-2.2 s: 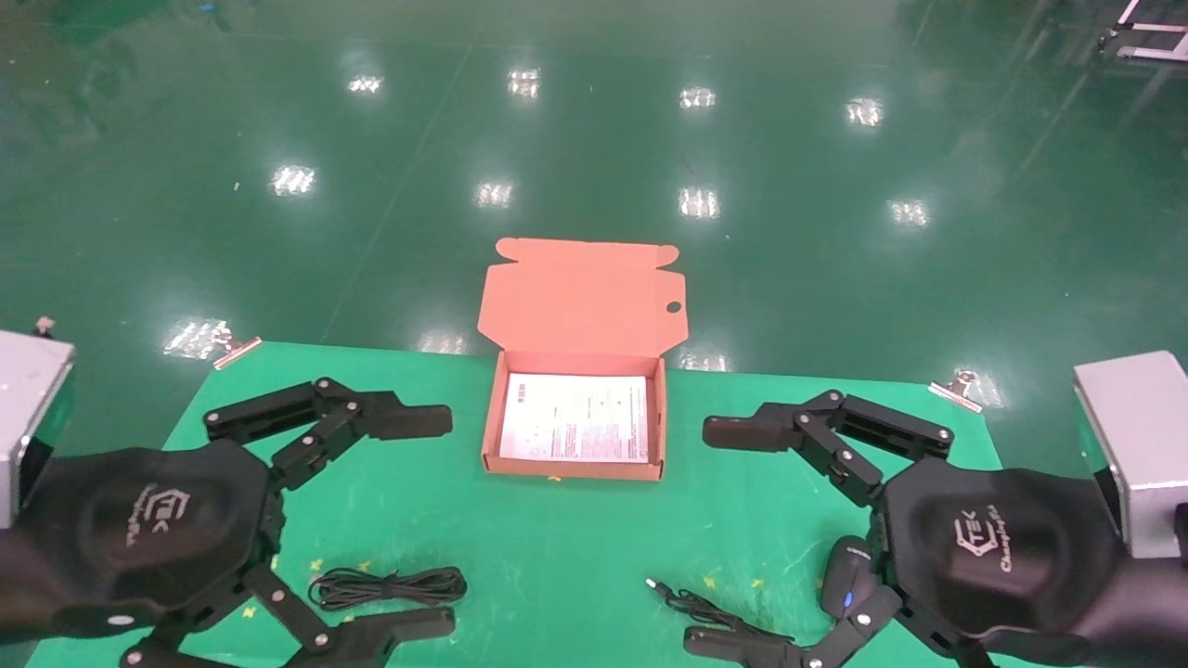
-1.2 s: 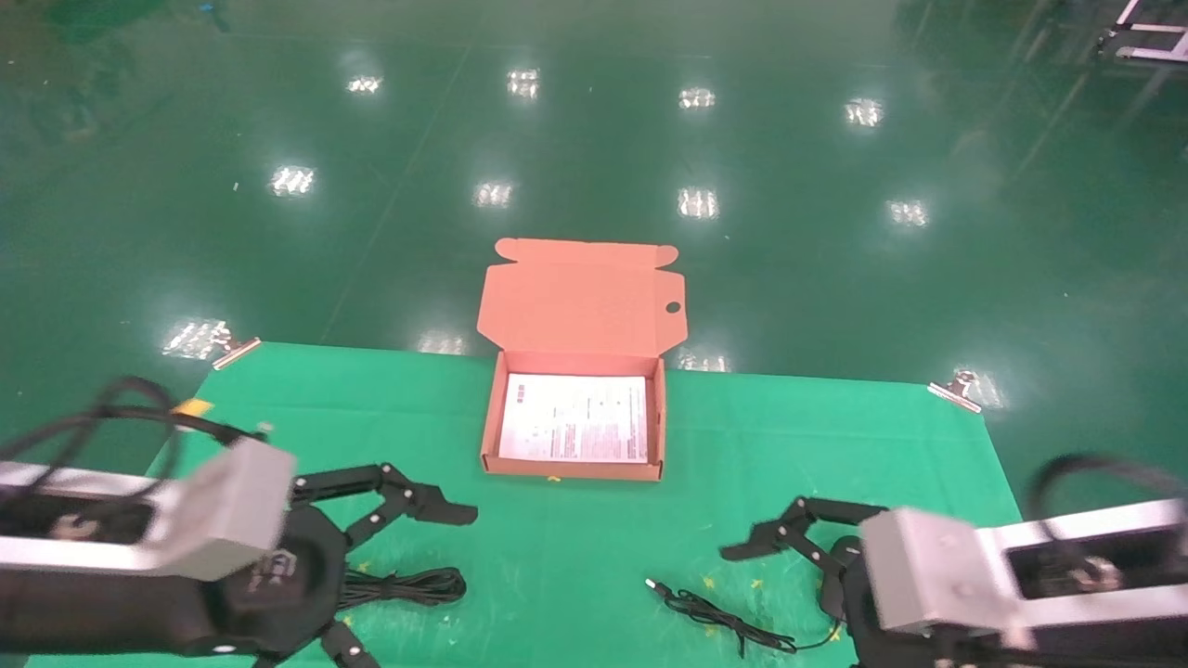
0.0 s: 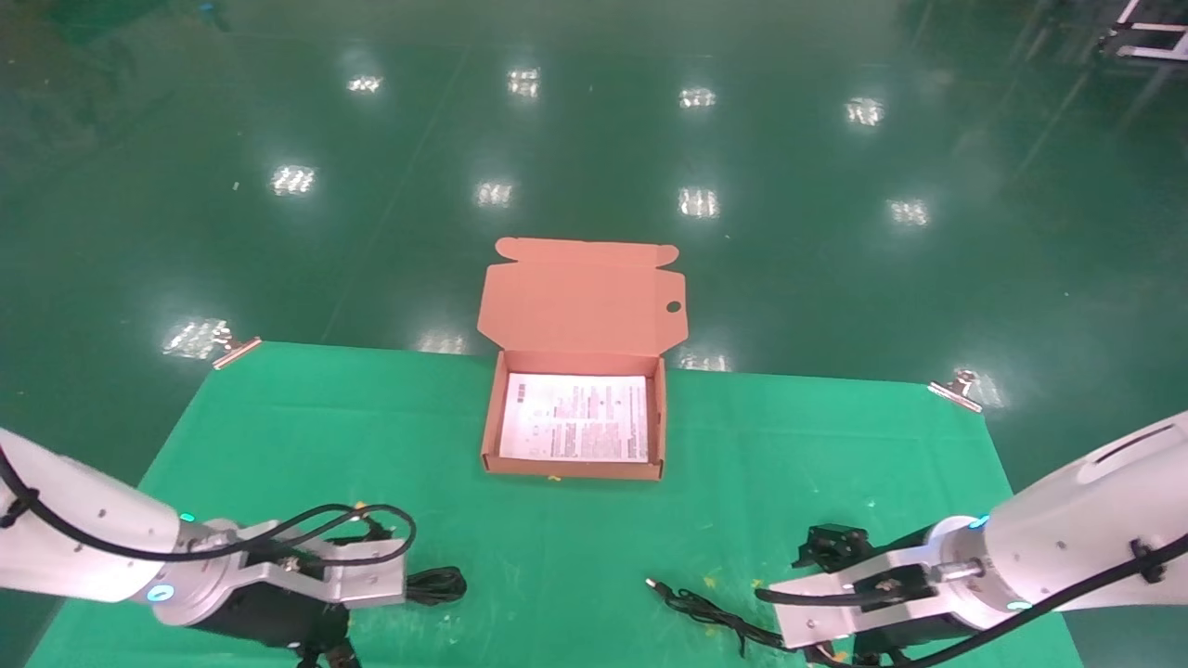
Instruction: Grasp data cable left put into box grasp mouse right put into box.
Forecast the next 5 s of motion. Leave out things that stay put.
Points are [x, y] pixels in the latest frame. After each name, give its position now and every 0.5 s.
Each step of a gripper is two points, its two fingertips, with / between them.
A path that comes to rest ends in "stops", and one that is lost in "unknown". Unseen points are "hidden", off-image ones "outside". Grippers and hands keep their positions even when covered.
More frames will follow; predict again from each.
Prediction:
coiled black data cable: [388, 588] [388, 588] [388, 588] [388, 588] [388, 588] [388, 588] [388, 590] [391, 589] [395, 493] [402, 388] [414, 342]
black wired mouse: [839, 584] [839, 584] [839, 584] [839, 584] [839, 584] [839, 584] [839, 584] [839, 584] [777, 505] [709, 413] [678, 354]
robot's left gripper: outside/[391, 592] [386, 645]/[382, 571] [388, 642]/[382, 571] [385, 639]/[379, 569] [384, 634]/[378, 565] [386, 630]/[380, 568] [388, 619]/[385, 581] [389, 603]/[388, 589] [378, 513]/[377, 503] [395, 388]/[394, 378] [412, 312]/[410, 301]
robot's right gripper: outside/[798, 587] [794, 666]/[777, 581] outside/[773, 595] outside/[769, 605] outside/[761, 605] outside/[761, 610] [767, 662]/[761, 626] [763, 639]/[762, 630] [766, 513]/[765, 507] [692, 348]/[692, 342] [607, 230]/[606, 224]

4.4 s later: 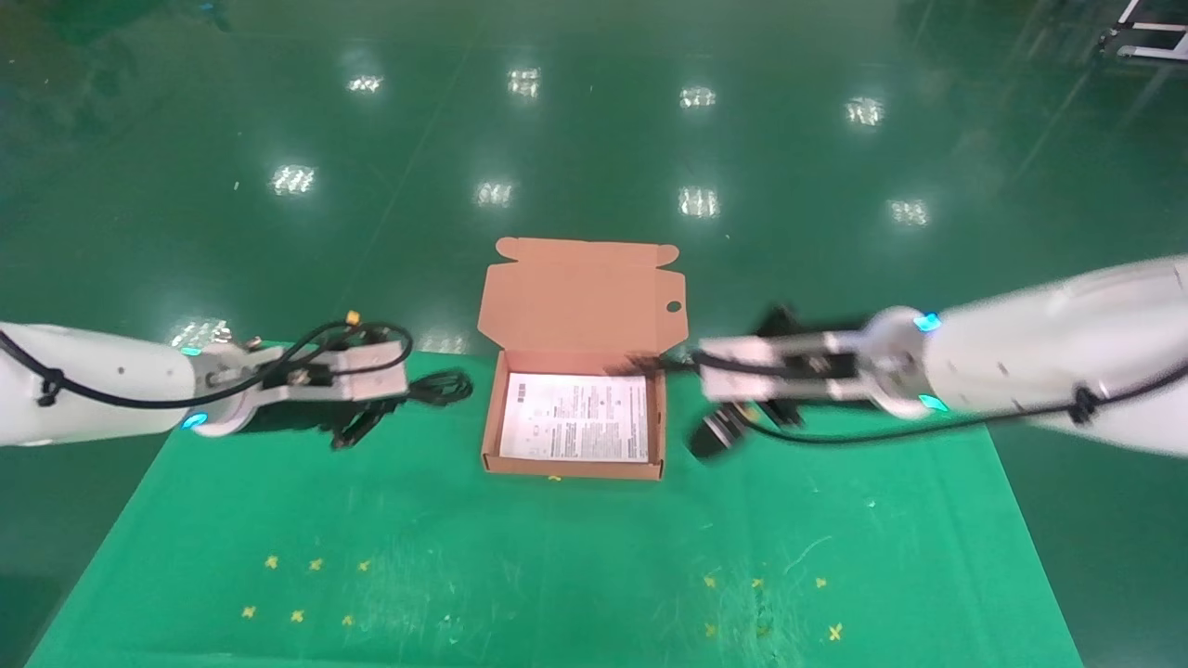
coiled black data cable: [399, 397] [411, 351] [424, 306] [438, 278] [365, 249] [321, 256] [308, 263] [303, 266] [329, 273] [416, 304] [530, 351]
black wired mouse: [715, 425] [684, 366] [653, 307] [601, 278] [587, 283] [567, 334] [544, 402] [545, 433] [559, 436] stops
robot's left gripper: [389, 411]/[388, 401] [410, 321]/[409, 311] [414, 297]/[413, 287] [412, 273]/[410, 262] [345, 262]/[344, 251] [275, 283]/[273, 273] [272, 284]/[270, 273] [271, 284]/[269, 274] [291, 289]/[289, 279] [405, 311]/[404, 302] [521, 358]/[521, 349]
robot's right gripper: [714, 379]/[713, 373] [618, 246]/[618, 240] [589, 203]/[588, 197] [569, 203]/[568, 196] [551, 219]/[551, 213] [532, 292]/[531, 286] [512, 361]/[512, 356] [563, 394]/[564, 390] [582, 413]/[585, 406] [634, 368]/[643, 342] [742, 354]/[760, 296]

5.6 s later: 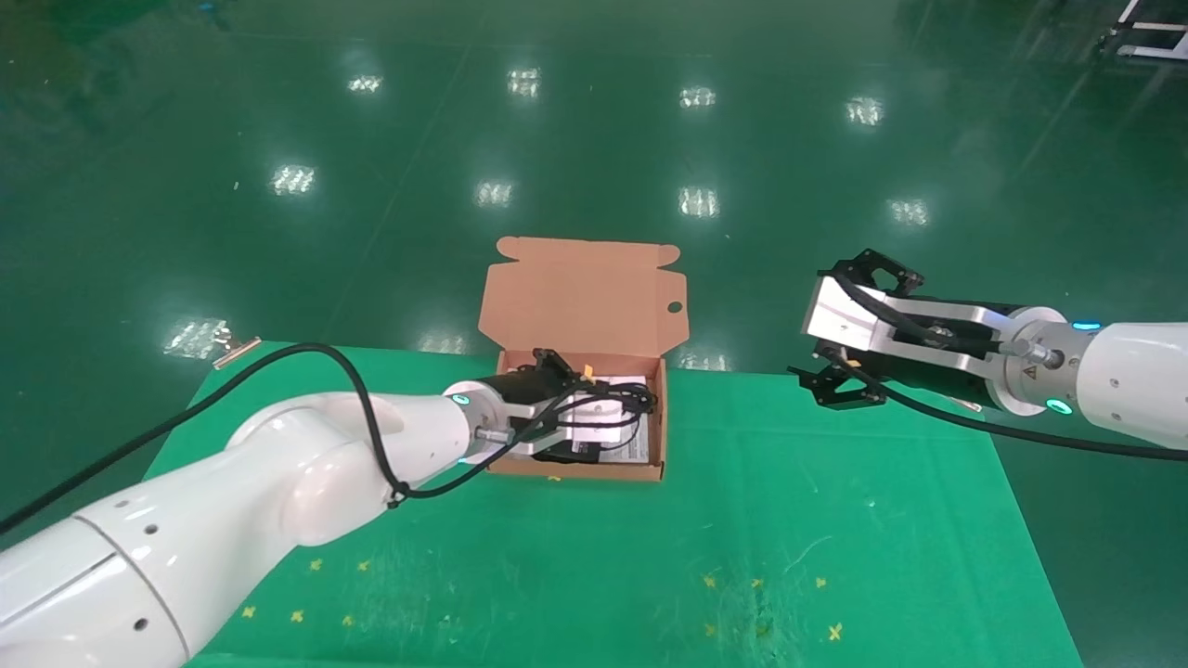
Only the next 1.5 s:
robot's left gripper: [565, 397]/[566, 387] [563, 393]/[564, 376] [520, 313]/[512, 274] [512, 370]/[492, 315]
robot's right gripper: [791, 370]/[814, 295] [794, 346]/[816, 269] [821, 270]/[842, 184] [801, 328]/[824, 246]

